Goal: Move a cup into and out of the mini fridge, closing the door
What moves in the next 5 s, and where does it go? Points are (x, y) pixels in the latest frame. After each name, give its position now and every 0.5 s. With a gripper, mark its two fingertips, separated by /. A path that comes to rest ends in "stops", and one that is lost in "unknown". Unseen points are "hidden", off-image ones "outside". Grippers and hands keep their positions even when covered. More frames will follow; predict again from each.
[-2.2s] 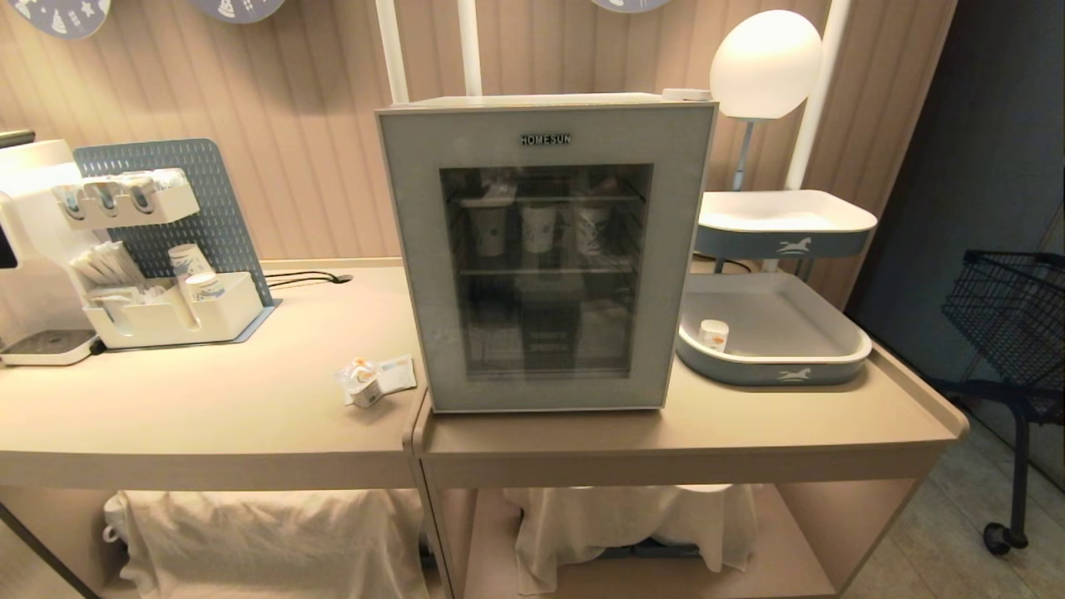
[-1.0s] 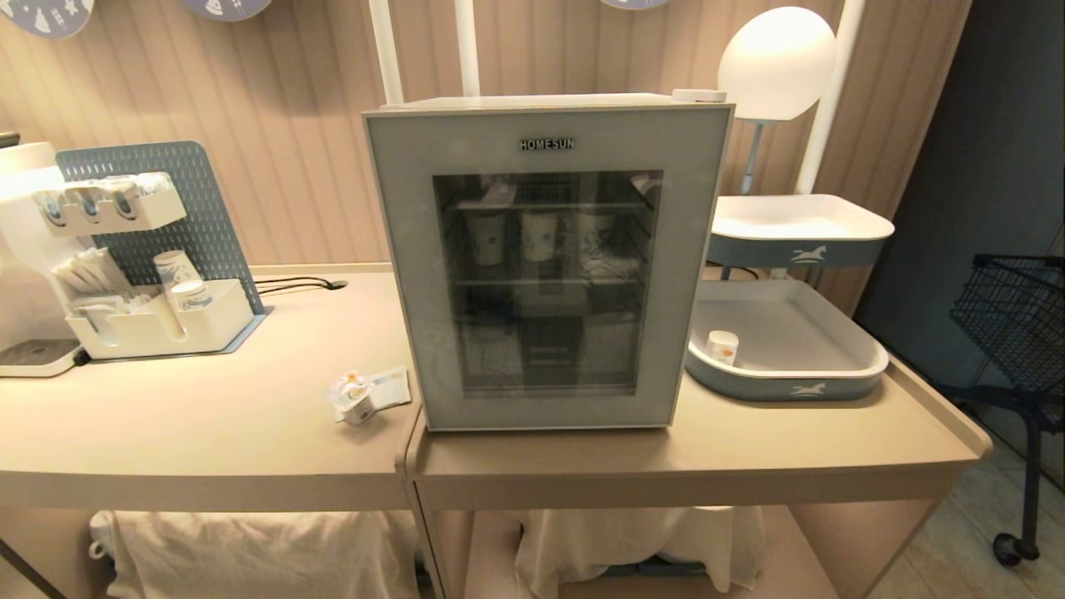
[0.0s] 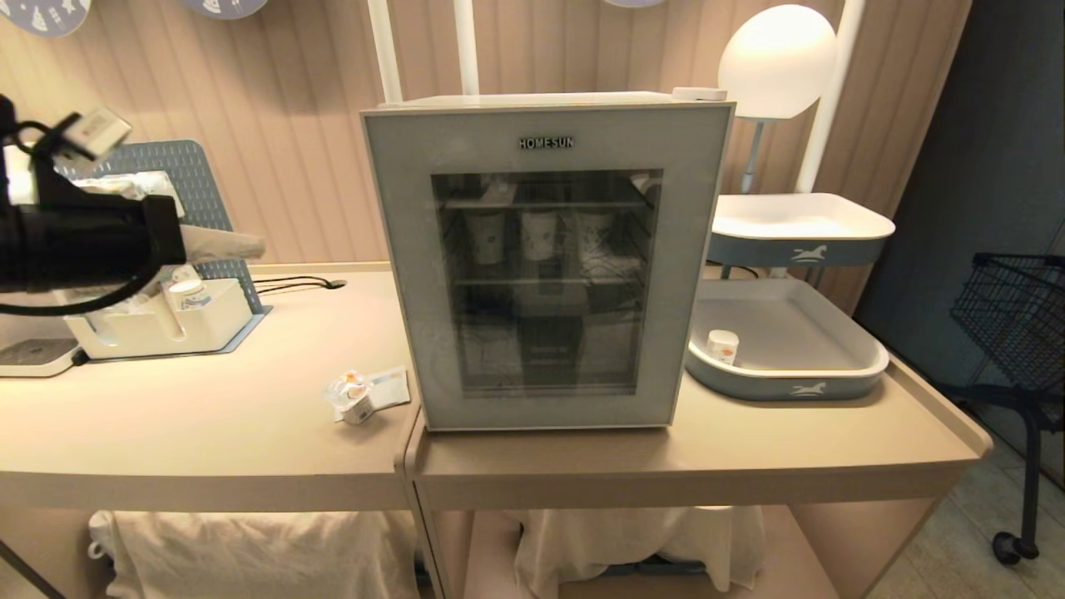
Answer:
mini fridge glass door: (548, 275) (548, 275) (548, 275) (548, 275) (548, 275) (548, 275) (548, 275) (548, 275) (545, 282) (545, 292) (546, 303)
robot's left gripper: (260, 239)/(262, 238) (334, 285)/(340, 283) (360, 274)/(369, 285) (388, 262)/(402, 278) (395, 282)/(410, 300) (377, 286)/(399, 303) (400, 299)/(425, 316) (416, 311)/(443, 328) (405, 318)/(428, 331) (374, 345)/(388, 376) (249, 401)/(196, 508)

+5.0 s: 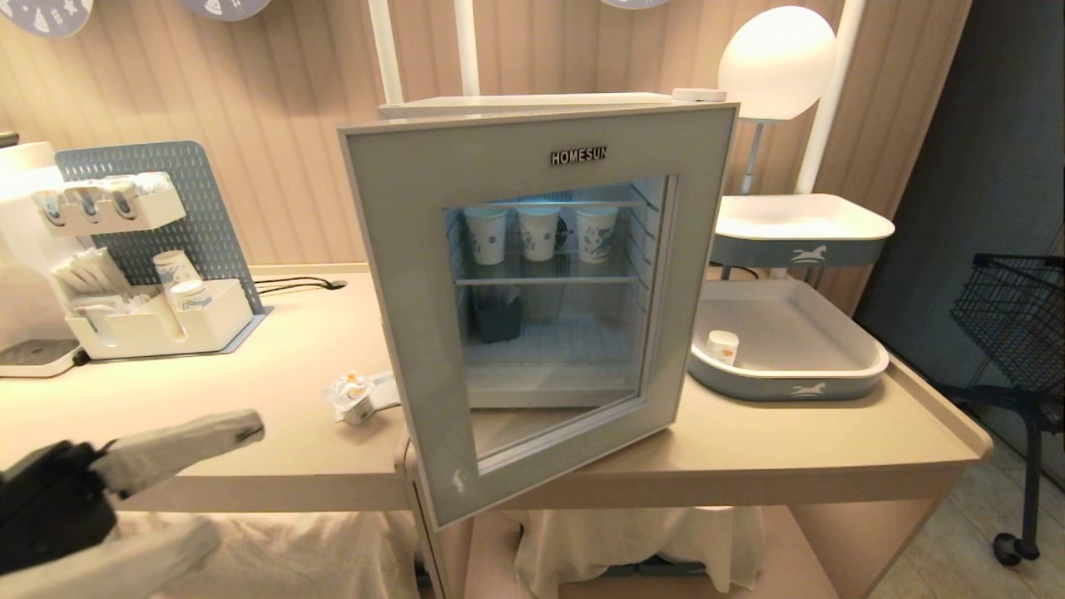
mini fridge glass door: (546, 303) (546, 303) (546, 303) (546, 303) (548, 308) (566, 321) (799, 363) (836, 340) (869, 319) (868, 301) (864, 296)
robot's left gripper: (249, 401)/(196, 508) (145, 539)/outside (236, 381)/(276, 373) (324, 312)/(325, 312) (413, 328)/(415, 328) (441, 346)/(442, 346) (553, 450)/(555, 452) (308, 269)/(311, 268) outside outside outside

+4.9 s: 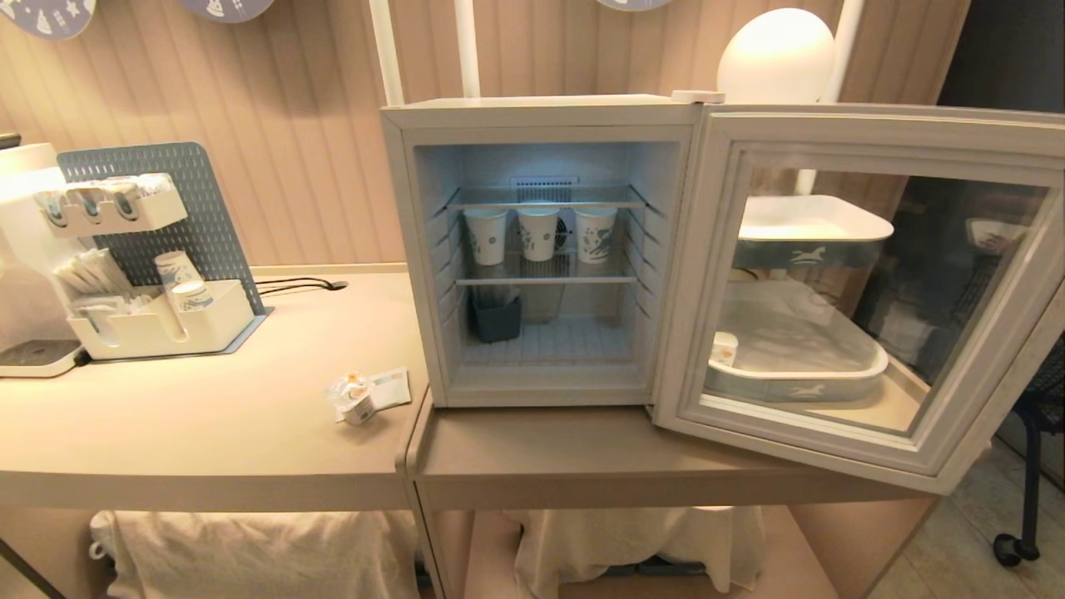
mini fridge glass door: (864, 296) (865, 296) (855, 286) (879, 286) (930, 282) (971, 279) (1001, 278) (1017, 291) (1033, 308) (1042, 349) (1048, 404)
small white cup pack with orange-printed lid: (351, 399) (351, 399) (361, 384) (378, 386) (435, 384) (493, 382) (552, 381) (609, 379) (664, 378) (699, 387) (721, 419)

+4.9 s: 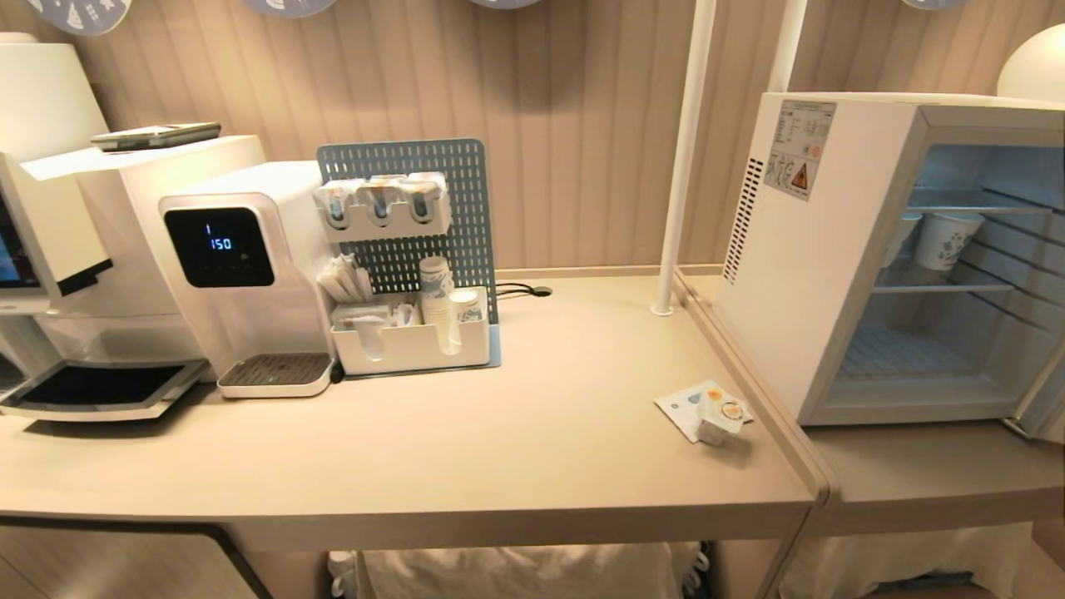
robot's right gripper: outside outside (996, 480)/(999, 479) (816, 499)/(818, 499) (757, 425)/(759, 425) (745, 439)/(747, 438) (739, 447)/(756, 445) (736, 461)/(785, 455) (697, 437)/(753, 427) (679, 424)/(737, 413) (683, 411)/(723, 403)

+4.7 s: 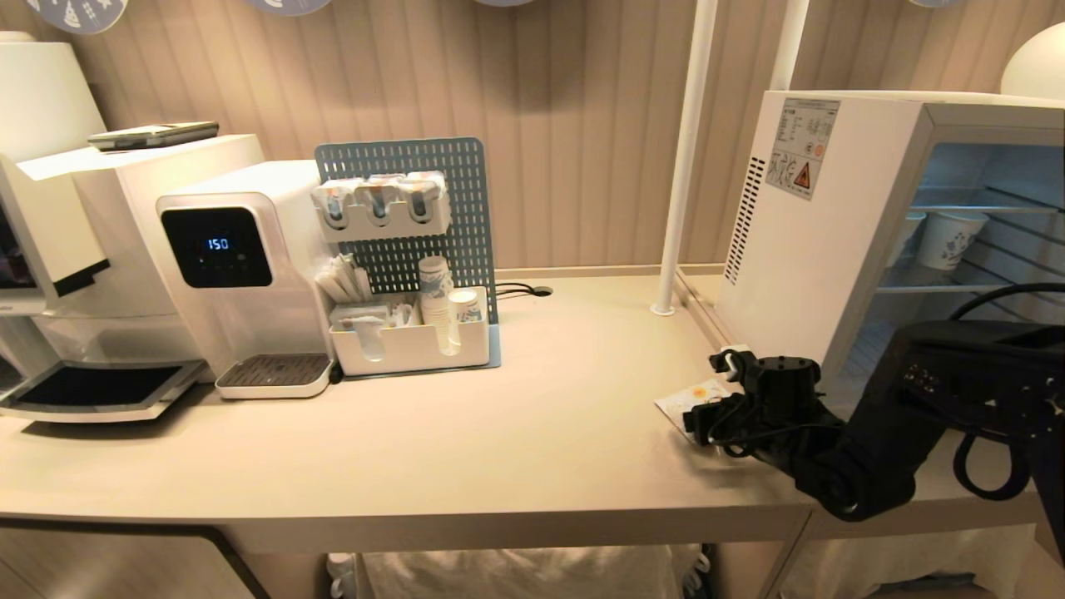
mini fridge glass door: hidden hidden hidden hidden hidden (1047, 404) (1047, 404) (1045, 401) (1038, 375) (1023, 338) (1007, 320)
small white cup pack with orange-printed lid: (711, 411) (719, 397) (727, 384) (770, 365) (927, 331) hidden hidden hidden hidden hidden hidden
robot's right gripper: (675, 419)/(733, 408) (689, 410)/(721, 404) (696, 406)/(726, 400) (733, 369)/(768, 365) (925, 332)/(983, 335) outside outside outside stops

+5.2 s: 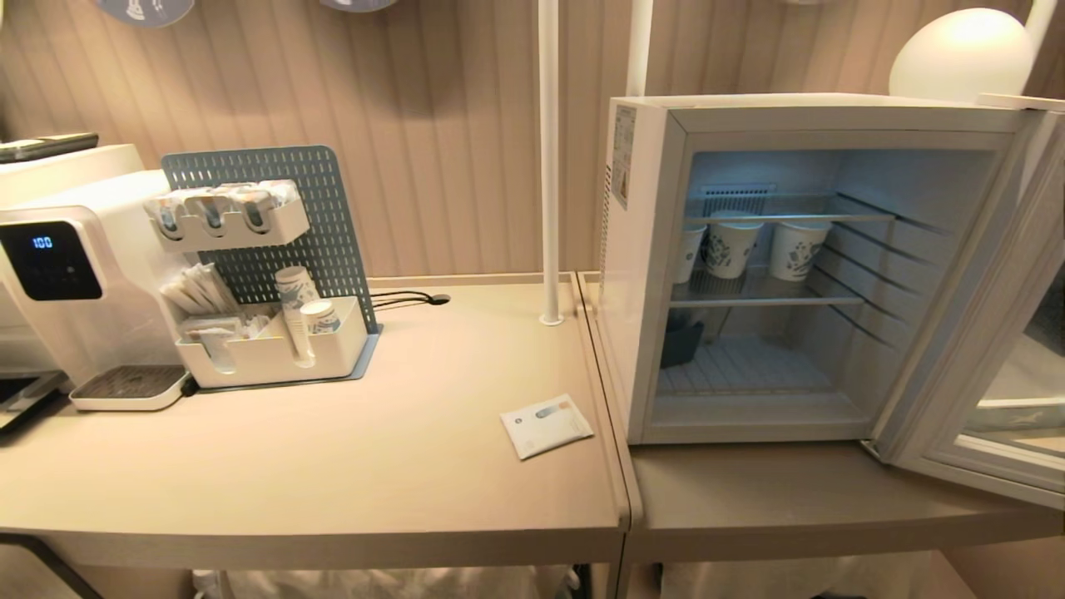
small white cup pack with orange-printed lid: hidden hidden (995, 449) (816, 375) (780, 361) (767, 360) (768, 361) (777, 358) (788, 355) stops
robot's right gripper: outside outside (941, 442)/(985, 440) (789, 369)/(820, 373) (757, 357)/(785, 362) (749, 365)/(776, 370) (756, 370)/(783, 376) (761, 375)/(800, 383) (753, 374)/(801, 384) (760, 365)/(816, 376) (786, 368)/(853, 375)

